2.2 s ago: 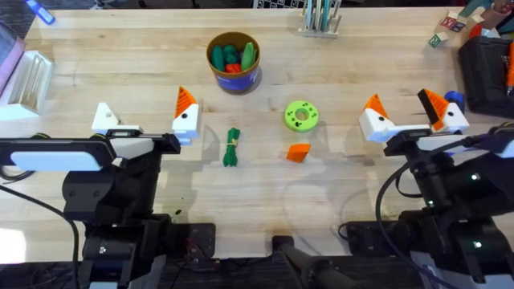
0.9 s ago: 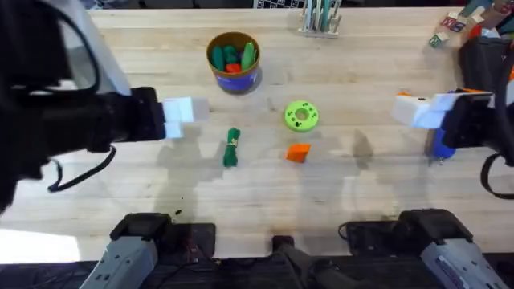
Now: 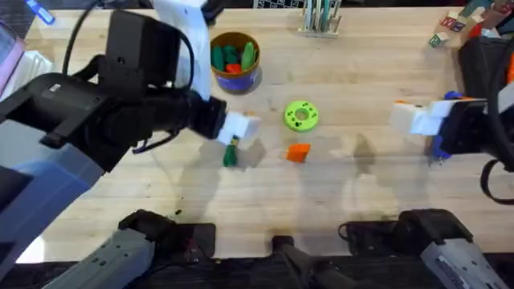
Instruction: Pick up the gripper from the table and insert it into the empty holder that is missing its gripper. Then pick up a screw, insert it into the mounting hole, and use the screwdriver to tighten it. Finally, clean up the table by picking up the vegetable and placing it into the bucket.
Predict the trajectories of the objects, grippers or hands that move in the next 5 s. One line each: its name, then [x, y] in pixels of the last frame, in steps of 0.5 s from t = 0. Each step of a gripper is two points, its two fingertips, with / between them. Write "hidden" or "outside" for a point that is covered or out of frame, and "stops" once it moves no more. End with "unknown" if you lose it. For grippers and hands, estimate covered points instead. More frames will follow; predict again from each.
left gripper: [226, 112]/[254, 116] [240, 87]/[288, 83] [216, 26]/[288, 67] [151, 44]/[254, 102] [177, 78]/[258, 123] [192, 98]/[260, 135] [194, 98]/[261, 136] [206, 105]/[268, 150] [223, 115]/[279, 170] stops
right gripper: [394, 102]/[443, 99] [385, 156]/[416, 146] [385, 156]/[416, 146] [385, 156]/[416, 146] [385, 156]/[416, 146] [385, 156]/[416, 146] [386, 155]/[417, 146] [388, 133]/[427, 125] [366, 111]/[410, 99] [321, 144]/[347, 118] [297, 159]/[311, 139]

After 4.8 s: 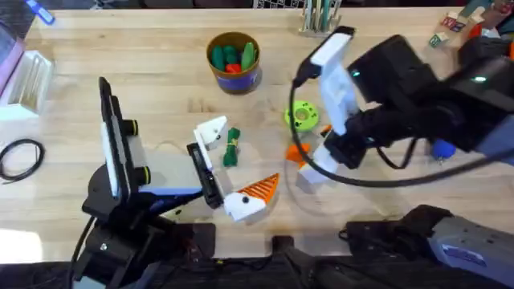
orange gripper finger: [298, 153] [299, 149] [308, 130] [311, 115] [267, 121] [257, 125] [250, 128] [248, 130] [243, 127] [240, 122] [239, 123]
right gripper: [300, 166]/[319, 133] [293, 148]/[300, 149] [300, 127]/[308, 131] [301, 115]/[305, 120] [261, 117]/[267, 124] [253, 121]/[258, 128] [247, 124]/[252, 131] [247, 126]/[252, 133] [243, 124]/[247, 131] [241, 119]/[245, 126] [240, 120]/[245, 127]

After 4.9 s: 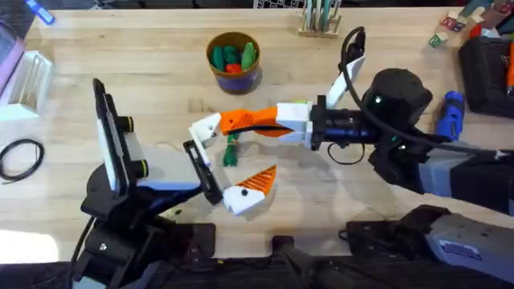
orange gripper finger: [239, 122] [243, 124] [243, 124] [244, 124] [246, 125] [247, 128] [245, 130] [241, 131] [238, 132] [231, 128] [225, 125]
left gripper: [219, 112]/[275, 165] [223, 116]/[278, 169] [224, 116]/[278, 170] [225, 116]/[279, 171] [225, 116]/[279, 172] [225, 116]/[279, 171] [224, 115]/[278, 171] [224, 115]/[278, 170] [223, 115]/[278, 170] [216, 111]/[273, 161] [209, 108]/[269, 153]
right gripper: [239, 120]/[244, 127] [243, 121]/[247, 128] [243, 121]/[248, 128] [244, 120]/[249, 127] [246, 121]/[251, 128] [250, 125]/[255, 132] [248, 126]/[252, 133] [244, 126]/[249, 133] [240, 127]/[245, 134] [231, 124]/[236, 131] [223, 121]/[228, 128]

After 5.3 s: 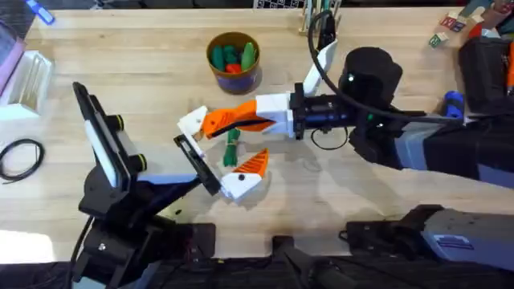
orange gripper finger: [222, 124] [222, 126] [222, 128] [225, 128] [234, 138] stops
left gripper: [206, 106]/[267, 148] [212, 110]/[271, 156] [218, 113]/[275, 165] [251, 125]/[275, 167] [261, 136]/[281, 184] stops
right gripper: [220, 119]/[225, 126] [218, 122]/[223, 129] [217, 124]/[222, 132] [219, 125]/[224, 132] [226, 122]/[243, 131] [252, 112]/[264, 122] [284, 116]/[288, 118] [287, 119]/[291, 119] [290, 122]/[294, 120] [292, 124]/[297, 121] [289, 108]/[293, 105]

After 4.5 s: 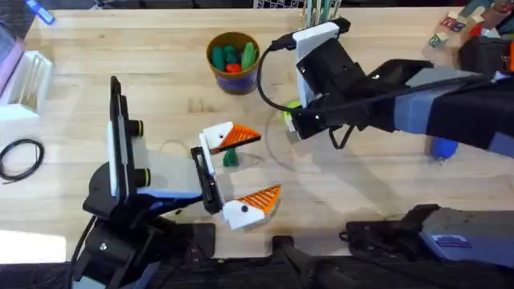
right gripper: [292, 124]/[297, 121] [289, 108]/[293, 105] [285, 92]/[289, 89] [235, 122]/[240, 118] [218, 138]/[222, 134] [218, 140]/[222, 137] stops

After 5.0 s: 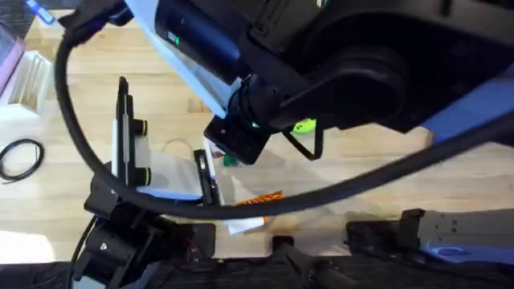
right gripper: [222, 141]/[226, 138] [222, 141]/[226, 138] [222, 141]/[226, 138] [222, 141]/[226, 137] [221, 140]/[225, 137] [221, 140]/[225, 137] [218, 143]/[226, 134] [212, 147]/[228, 131] [205, 153]/[232, 127] [225, 155]/[257, 123] [296, 160]/[324, 127]

